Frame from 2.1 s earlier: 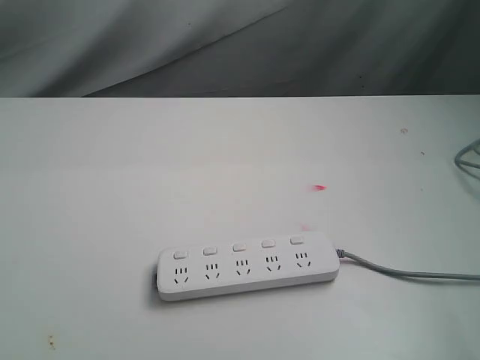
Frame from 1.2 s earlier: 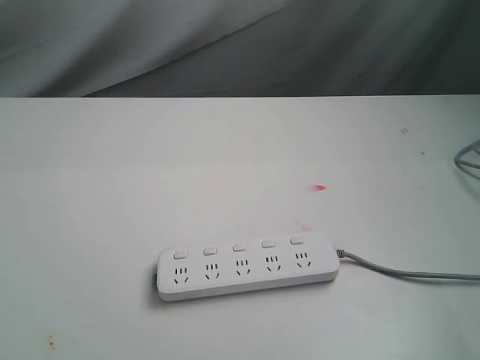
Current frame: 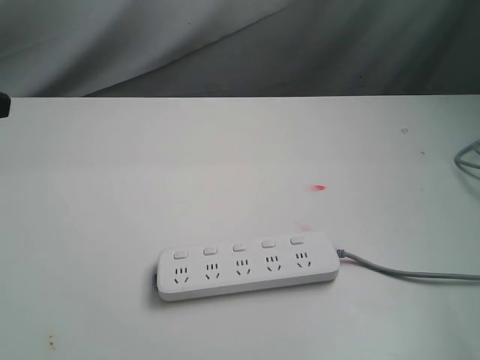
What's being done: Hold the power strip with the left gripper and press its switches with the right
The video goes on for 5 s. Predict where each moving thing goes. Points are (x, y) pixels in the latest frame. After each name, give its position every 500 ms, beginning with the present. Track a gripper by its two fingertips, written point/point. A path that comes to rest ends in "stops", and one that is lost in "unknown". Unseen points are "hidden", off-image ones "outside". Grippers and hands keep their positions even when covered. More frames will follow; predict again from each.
robot's left gripper: (7, 99)/(7, 100) (10, 109)/(10, 110) (91, 163)/(91, 174) (155, 215)/(136, 269) (182, 231)/(172, 283) (180, 238)/(168, 291) (179, 240)/(166, 293) (188, 250)/(172, 304) (183, 249)/(173, 292) stops

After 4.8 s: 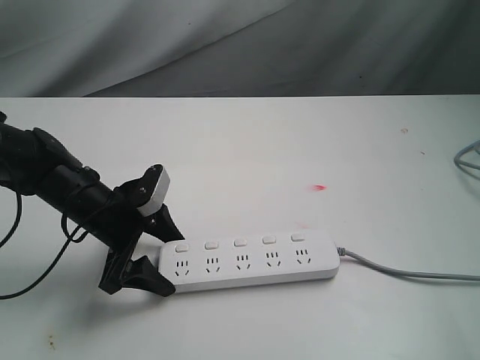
robot's right gripper: outside outside outside outside outside outside (277, 147)/(287, 127) (189, 233)/(192, 206) (174, 242)/(176, 212) (174, 250)/(177, 220) (180, 245)/(184, 215)

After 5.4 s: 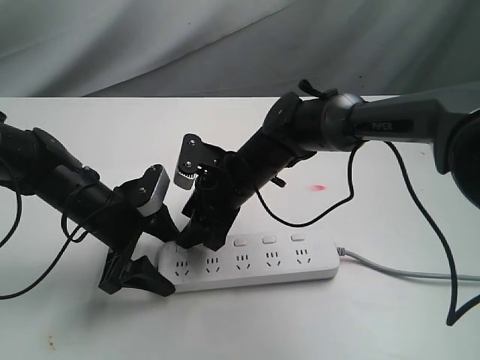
robot's right gripper: (182, 251)/(186, 222) (179, 251)/(183, 220) (202, 228)/(204, 199) (207, 246)/(209, 218) (204, 240)/(208, 212) (207, 246)/(211, 218) (206, 236)/(210, 207) (233, 221)/(236, 192) (234, 236)/(238, 208) (238, 241)/(242, 212) (231, 246)/(237, 217)

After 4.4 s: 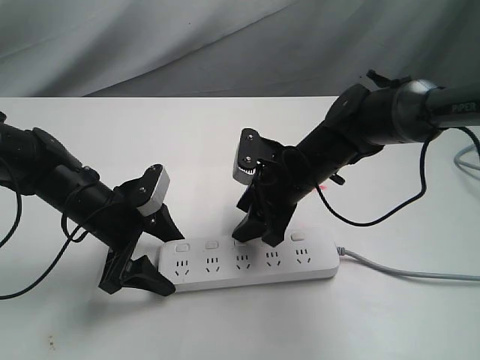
robot's right gripper: (236, 239)/(240, 211) (232, 246)/(236, 217) (236, 248)/(242, 220) (238, 234)/(243, 205) (260, 215)/(266, 189) (261, 235)/(267, 209) (265, 236)/(272, 209) (262, 221)/(272, 194) (258, 243)/(268, 218) (266, 244)/(276, 219) (267, 244)/(279, 221)

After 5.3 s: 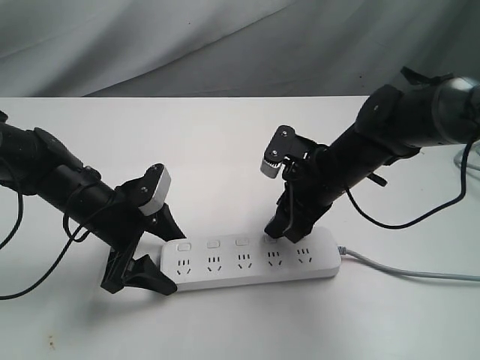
robot's right gripper: (273, 236)/(283, 210) (294, 221)/(305, 194) (289, 233)/(300, 207) (295, 241)/(307, 217) (301, 173)/(320, 148) (392, 58)/(431, 41) outside outside outside outside outside

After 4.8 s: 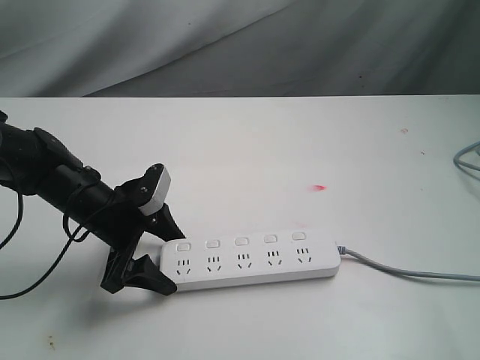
robot's left gripper: (184, 247)/(175, 291) (184, 247)/(175, 291) (184, 247)/(175, 291) (184, 247)/(175, 291) (184, 247)/(175, 291) (184, 247)/(175, 290) (185, 247)/(176, 290) (171, 126)/(185, 184) outside outside outside

